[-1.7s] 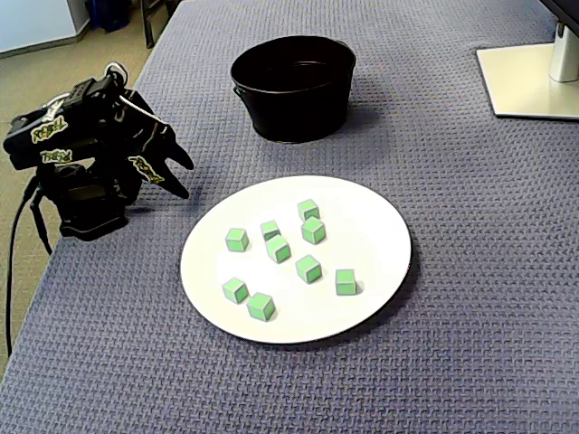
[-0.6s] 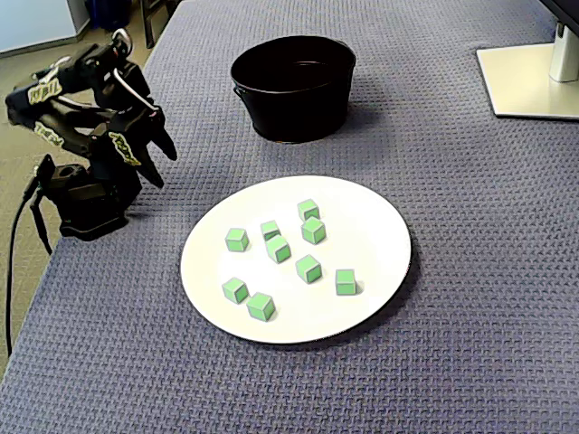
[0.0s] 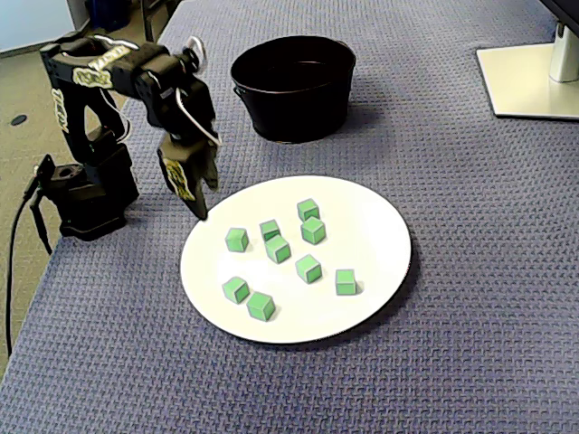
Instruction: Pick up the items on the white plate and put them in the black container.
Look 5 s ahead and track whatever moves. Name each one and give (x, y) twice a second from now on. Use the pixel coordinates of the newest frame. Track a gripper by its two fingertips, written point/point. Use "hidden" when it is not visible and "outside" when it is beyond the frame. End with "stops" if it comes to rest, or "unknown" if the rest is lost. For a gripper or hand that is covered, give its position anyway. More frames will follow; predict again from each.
green cube: (237, 240) (237, 240) (237, 240) (237, 240) (241, 221) (256, 129) (271, 38) hidden hidden hidden hidden
gripper: (209, 227)/(220, 210) (215, 262)/(230, 240) (230, 261)/(245, 239) (232, 262)/(243, 247) (234, 262)/(238, 257) (226, 211)/(229, 209) outside (290, 76)/(292, 74) (283, 78)/(295, 60) (248, 116)/(289, 92) (236, 212)/(282, 209)

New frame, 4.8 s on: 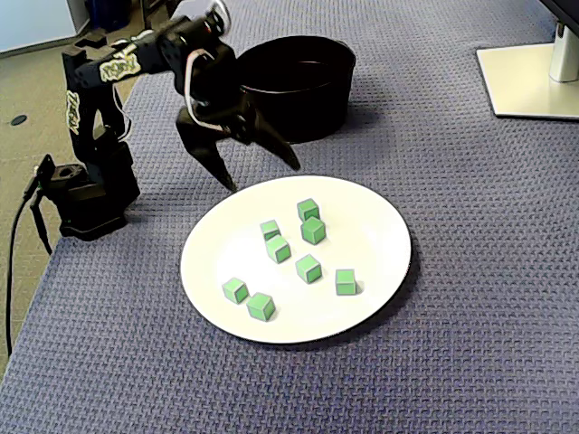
green cube: (271, 232) (271, 232) (271, 232) (269, 234) (266, 236) (259, 214) (240, 117) hidden hidden hidden hidden
gripper: (234, 192)/(280, 188) (234, 232)/(277, 228) (244, 240)/(280, 235) (254, 241)/(274, 238) (255, 241)/(262, 239) (244, 236)/(247, 236) (229, 83)/(232, 80) (272, 24)/(273, 22) (280, 94)/(287, 88) (250, 42)/(283, 2) (260, 180)/(317, 156)

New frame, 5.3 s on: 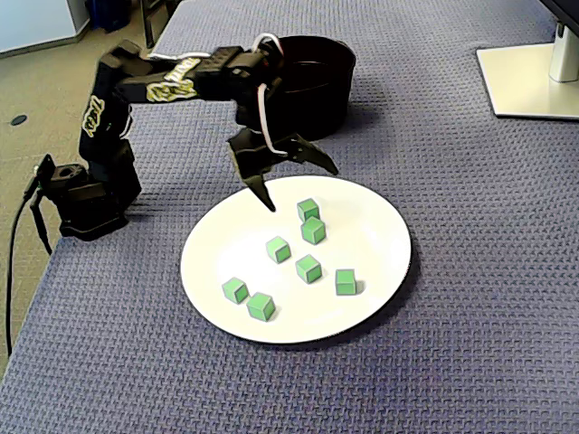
green cube: (308, 212) (308, 212) (308, 212) (303, 203) hidden hidden hidden (298, 97) stops
gripper: (274, 212)/(327, 199) (286, 213)/(328, 201) (292, 227)/(315, 220) (296, 221)/(299, 220) (229, 32)/(231, 28) (257, 34)/(258, 32) (281, 91)/(283, 89) (268, 49)/(291, 21) (255, 161)/(298, 145) (230, 223)/(267, 218) (240, 254)/(272, 244)

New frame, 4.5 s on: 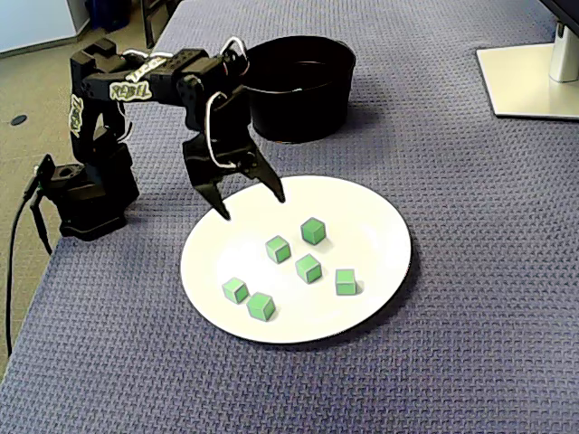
green cube: (278, 250) (278, 250) (278, 250) (274, 243) (254, 208) hidden (279, 65) hidden hidden hidden hidden
gripper: (230, 223)/(267, 218) (240, 254)/(272, 244) (261, 263)/(290, 252) (266, 266)/(286, 258) (260, 258)/(263, 257) (236, 35)/(238, 32) (264, 30)/(265, 28) (274, 95)/(288, 81) (273, 81)/(308, 44) (281, 211)/(318, 189) (289, 246)/(321, 229)

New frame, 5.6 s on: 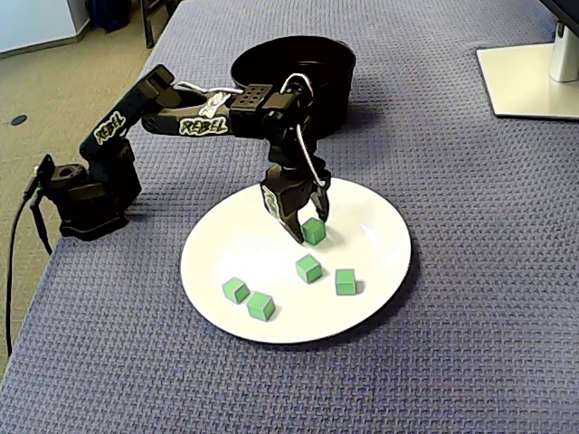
green cube: (313, 231) (302, 179) hidden (276, 47) hidden hidden hidden hidden hidden hidden hidden
green cube: (235, 290) (235, 290) (235, 290) (235, 290) (235, 290) (235, 290) (235, 290) (235, 290) (235, 290) (235, 290) (218, 269)
gripper: (304, 246)/(319, 237) (305, 223)/(308, 221) outside (268, 38)/(269, 36) (287, 102)/(295, 91) (230, 56)/(250, 21) (196, 208)/(243, 174) (194, 295)/(239, 269) (210, 306)/(245, 285) (223, 314)/(247, 299) (213, 282)/(217, 281)

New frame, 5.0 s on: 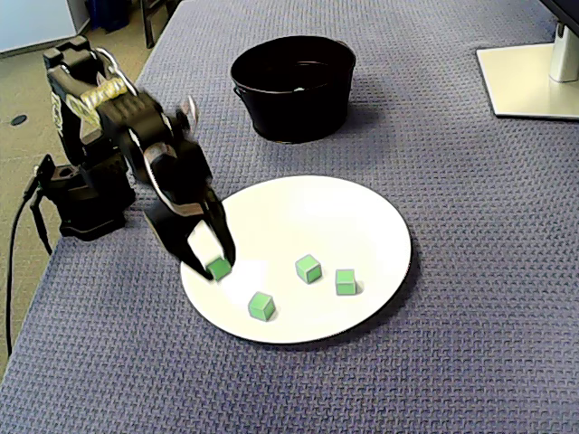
green cube: (218, 269) hidden (298, 50) (296, 94) stops
green cube: (261, 307) (261, 307) (261, 307) (261, 307) (261, 307) (261, 307) (261, 307) (260, 308) (257, 306) (247, 268) hidden
gripper: (213, 282)/(217, 281) outside (297, 59)/(299, 57) (285, 75)/(307, 50) (244, 73)/(274, 38) (244, 273)/(282, 242) (252, 314)/(288, 281) (257, 327)/(284, 303) (259, 330)/(262, 327) (231, 239)/(235, 237) outside

